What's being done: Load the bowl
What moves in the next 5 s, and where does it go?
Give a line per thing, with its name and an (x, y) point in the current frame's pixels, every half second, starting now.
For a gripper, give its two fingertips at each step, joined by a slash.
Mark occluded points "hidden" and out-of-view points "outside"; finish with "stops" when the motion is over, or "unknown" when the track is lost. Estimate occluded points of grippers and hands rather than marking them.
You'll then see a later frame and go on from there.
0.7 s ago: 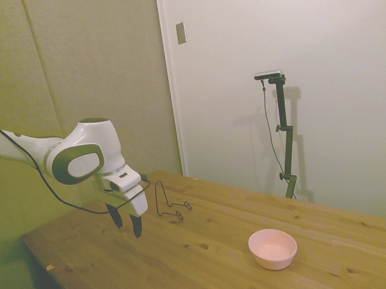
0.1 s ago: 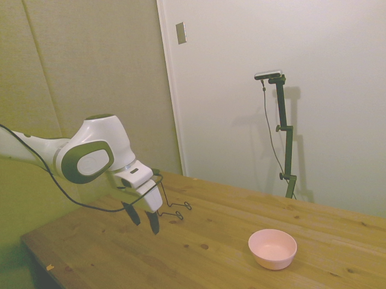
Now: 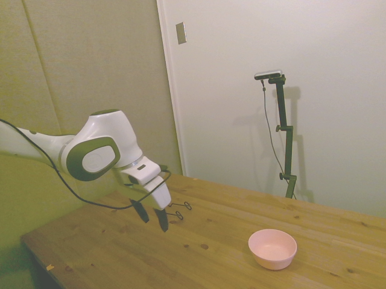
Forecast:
pink bowl: (273, 249) (273, 249) (273, 249) (273, 249) (273, 249) (273, 249) (273, 251) (254, 237) (213, 204) (185, 185) (176, 183)
gripper: (166, 227)/(149, 219) (224, 221)/(203, 212) (252, 231)/(231, 222) (263, 249)/(241, 238) (265, 252)/(244, 241) (261, 252)/(248, 245) (256, 246)/(254, 245) (240, 232)/(240, 232) (193, 188)/(193, 188) (169, 178)/(169, 178) (166, 172)/(166, 172)

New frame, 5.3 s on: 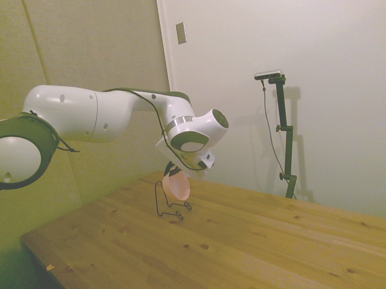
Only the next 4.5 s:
pink bowl: (176, 185) (173, 188) (171, 190) (170, 193) (170, 196) stops
gripper: (167, 174)/(167, 174) (164, 178)/(164, 178) (163, 180)/(163, 180) (163, 182)/(163, 182) (162, 185)/(162, 185) (162, 188)/(162, 188) (163, 189)/(162, 188) (169, 186)/(164, 182) (180, 191)/(162, 178) (169, 205)/(149, 192)

